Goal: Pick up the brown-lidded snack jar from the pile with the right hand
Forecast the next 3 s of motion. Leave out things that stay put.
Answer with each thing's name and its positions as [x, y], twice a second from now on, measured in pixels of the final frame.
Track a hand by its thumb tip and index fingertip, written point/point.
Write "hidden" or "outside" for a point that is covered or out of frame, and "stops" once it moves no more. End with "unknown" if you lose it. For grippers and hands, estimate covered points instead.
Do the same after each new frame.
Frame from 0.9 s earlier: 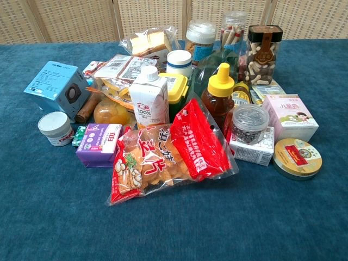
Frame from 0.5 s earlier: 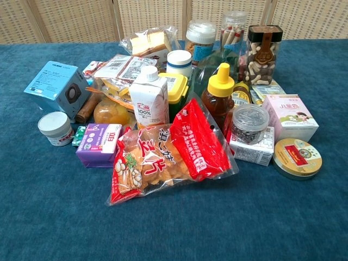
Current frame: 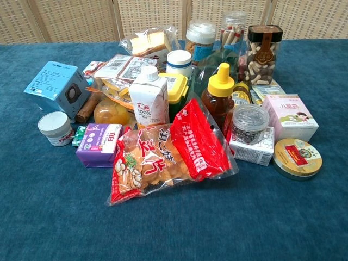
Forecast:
brown-lidded snack jar: [262, 55] [262, 55] [262, 55] [262, 55] [259, 55] [273, 48] [295, 18]
right robot hand: outside [296, 61]/[298, 30] [284, 60]/[288, 32] [264, 58]/[269, 33] [253, 57]/[257, 35] [266, 47]/[269, 28] outside

